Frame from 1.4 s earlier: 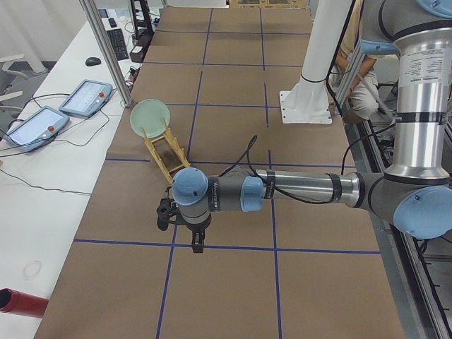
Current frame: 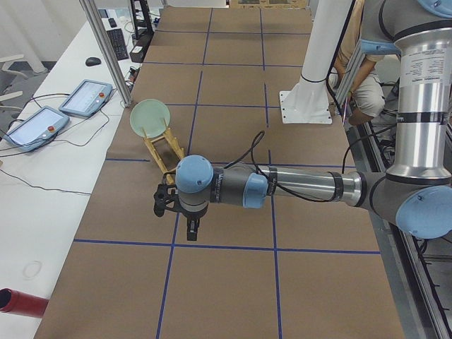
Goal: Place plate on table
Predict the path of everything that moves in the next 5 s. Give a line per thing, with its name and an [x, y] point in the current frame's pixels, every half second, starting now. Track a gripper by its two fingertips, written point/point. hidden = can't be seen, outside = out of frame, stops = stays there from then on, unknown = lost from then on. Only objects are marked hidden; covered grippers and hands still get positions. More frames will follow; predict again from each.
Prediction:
pale green plate: [150, 118] [150, 118] [150, 118] [150, 118] [150, 118] [149, 117] [147, 114] [153, 104] [169, 90] [197, 102] [219, 114]
black robot gripper: [191, 240]/[192, 236] [176, 181]/[177, 176] [161, 127]/[163, 122] [156, 123]/[158, 118] [151, 119]/[154, 114] [148, 115]/[151, 110] [149, 110]/[152, 106] [156, 97]/[159, 93] [172, 79]/[174, 76] [192, 91]/[194, 88] [207, 103]/[209, 100]

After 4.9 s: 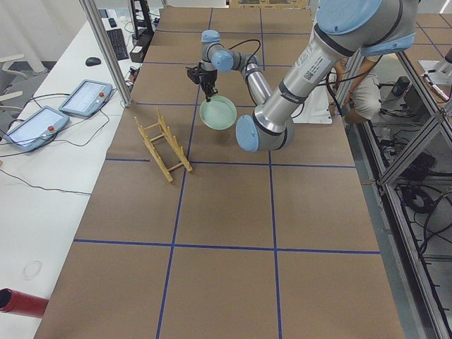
pale green plate: [218, 112] [222, 120] [225, 127] stops
black robot gripper: [208, 101]/[210, 98] [205, 111]/[207, 107] [203, 120]/[204, 115] [197, 160]/[198, 154] [191, 205]/[191, 200] [184, 250]/[185, 245] [186, 254]/[186, 249] [184, 253]/[185, 248] [182, 254]/[182, 249] stops

